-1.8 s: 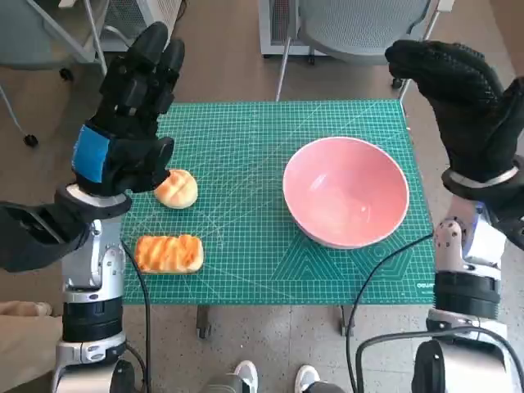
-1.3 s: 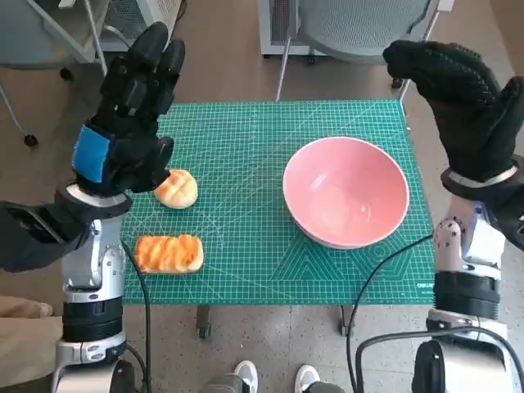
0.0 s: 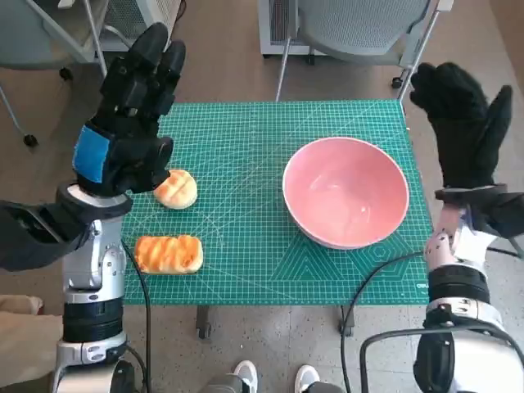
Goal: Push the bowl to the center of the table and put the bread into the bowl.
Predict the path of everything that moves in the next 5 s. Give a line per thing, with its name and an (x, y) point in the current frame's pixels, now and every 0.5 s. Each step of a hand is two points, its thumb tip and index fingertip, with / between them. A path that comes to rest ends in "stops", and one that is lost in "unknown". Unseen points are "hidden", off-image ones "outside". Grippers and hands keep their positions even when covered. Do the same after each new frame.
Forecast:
pink bowl: (346, 193) (346, 193) (346, 193) (346, 193) (346, 193) (344, 194) (337, 195) (322, 198) (308, 202) (292, 202) (282, 202)
left robot hand: (167, 142)/(160, 27) (167, 147)/(159, 33) (165, 149)/(156, 36) (161, 150)/(152, 37) (158, 151)/(149, 38) (156, 151)/(146, 36) (151, 152)/(140, 38) (146, 152)/(133, 41) (142, 156)/(128, 45) (130, 165)/(112, 58) (121, 170)/(101, 63)
right robot hand: (507, 89)/(423, 68) (494, 97)/(425, 83) (479, 111)/(431, 104) (473, 129)/(430, 124) (467, 141)/(427, 138) (453, 147)/(415, 145) (433, 147)/(396, 145) (417, 137)/(381, 135) (402, 128)/(365, 125) (385, 120)/(347, 119) (371, 114)/(334, 115)

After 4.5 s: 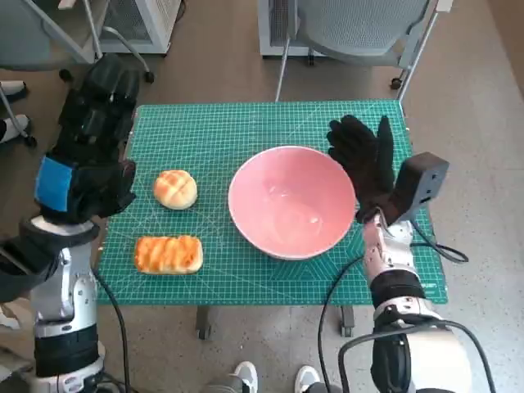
left robot hand: (130, 165)/(112, 58) (121, 170)/(101, 63) (126, 172)/(106, 64) (131, 173)/(112, 65) (139, 169)/(120, 61) (148, 166)/(129, 56) (171, 216)/(168, 107) (170, 229)/(178, 140) (168, 242)/(188, 173) (168, 252)/(194, 190) (168, 260)/(191, 197)
right robot hand: (385, 120)/(347, 119) (371, 114)/(334, 115) (408, 91)/(346, 85) (445, 69)/(358, 55) (496, 66)/(377, 42) (499, 77)/(382, 52) (499, 75)/(382, 52) (493, 76)/(375, 56) (487, 77)/(369, 60) (484, 78)/(365, 64) (490, 78)/(369, 63)

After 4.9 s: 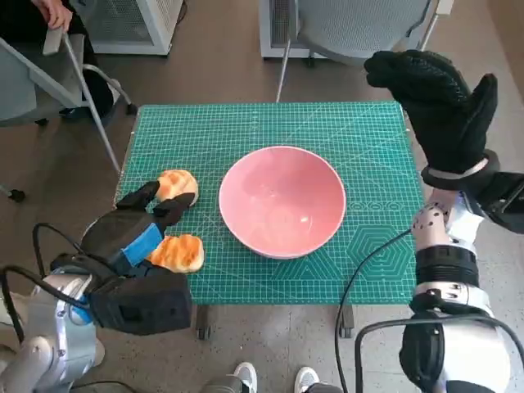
long ridged bread: (169, 254) (169, 254) (169, 254) (169, 253) (170, 250) (170, 244) (168, 243) (171, 227) (194, 186) (216, 145) (268, 148)
left robot hand: (168, 259)/(192, 196) (167, 265)/(189, 201) (166, 273)/(184, 214) (167, 275)/(183, 224) (168, 268)/(183, 227) (168, 264)/(183, 224) (167, 266)/(183, 225) (170, 253)/(189, 207) (189, 213)/(214, 166) (208, 174)/(240, 125) (259, 173)/(295, 130)
right robot hand: (490, 78)/(368, 63) (491, 78)/(369, 62) (492, 78)/(370, 62) (492, 78)/(370, 62) (492, 76)/(368, 63) (494, 74)/(368, 61) (497, 73)/(369, 60) (495, 74)/(368, 60) (496, 73)/(368, 60) (497, 72)/(368, 60) (512, 71)/(378, 57)

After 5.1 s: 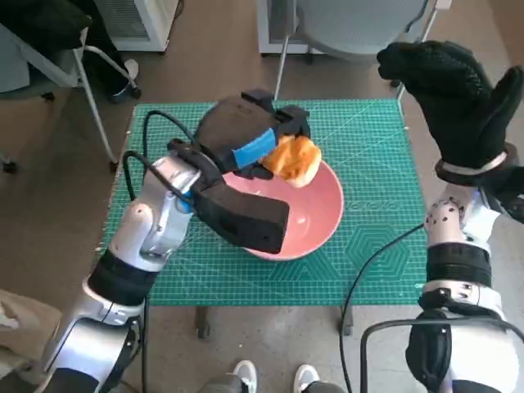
long ridged bread: (278, 149) (282, 160) (276, 181) (269, 203) (268, 217) (288, 205) stops
left robot hand: (269, 174)/(305, 132) (273, 183)/(308, 142) (266, 184)/(300, 134) (258, 185)/(293, 125) (248, 184)/(282, 113) (226, 176)/(255, 95) (194, 182)/(216, 99) (159, 192)/(181, 109) (140, 199)/(163, 120) (146, 203)/(172, 132) (153, 206)/(181, 143)
right robot hand: (516, 70)/(381, 56) (522, 74)/(390, 58) (521, 75)/(389, 59) (521, 75)/(389, 60) (519, 76)/(387, 61) (513, 78)/(383, 63) (505, 78)/(376, 64) (504, 79)/(376, 66) (504, 78)/(376, 66) (508, 75)/(378, 64) (511, 73)/(380, 62)

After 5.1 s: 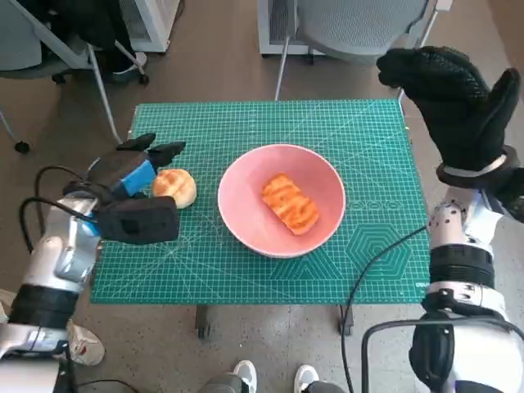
round bread bun: (175, 189) (175, 189) (175, 189) (175, 189) (176, 191) (174, 192) (168, 176) (161, 148) (173, 131) (232, 140) (275, 159)
left robot hand: (154, 206)/(183, 146) (166, 208)/(190, 151) (173, 209)/(196, 158) (176, 210)/(199, 170) (177, 209)/(199, 177) (175, 209)/(197, 181) (172, 194)/(191, 164) (167, 168)/(183, 133) (179, 153)/(198, 113) (235, 161)/(259, 125) (275, 180)/(304, 148)
right robot hand: (512, 72)/(381, 61) (517, 73)/(383, 61) (520, 71)/(388, 61) (522, 70)/(391, 58) (522, 77)/(393, 61) (522, 78)/(393, 61) (522, 77)/(392, 62) stops

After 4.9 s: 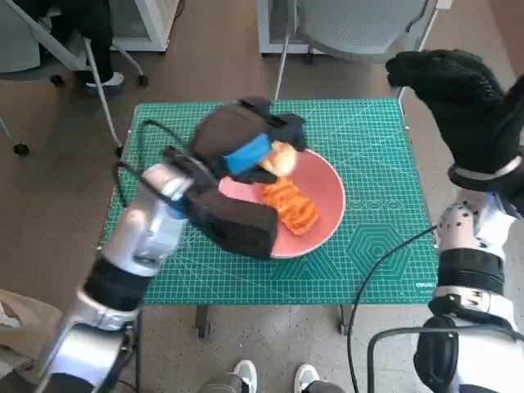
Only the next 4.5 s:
round bread bun: (273, 157) (282, 167) (275, 167) (271, 187) (267, 221) (266, 234) stops
left robot hand: (273, 178)/(302, 145) (282, 188)/(311, 160) (274, 189)/(305, 153) (271, 188)/(300, 143) (270, 187)/(296, 131) (244, 169)/(259, 97) (202, 140)/(201, 47) (165, 123)/(152, 16) (147, 118)/(130, 9) (144, 116)/(127, 7)
right robot hand: (522, 78)/(390, 65) (522, 90)/(397, 69) (522, 91)/(398, 67) (522, 88)/(397, 66) (522, 83)/(393, 65) (517, 75)/(387, 58) (507, 66)/(378, 48) (485, 57)/(360, 40) (467, 55)/(347, 38) (464, 53)/(346, 37)

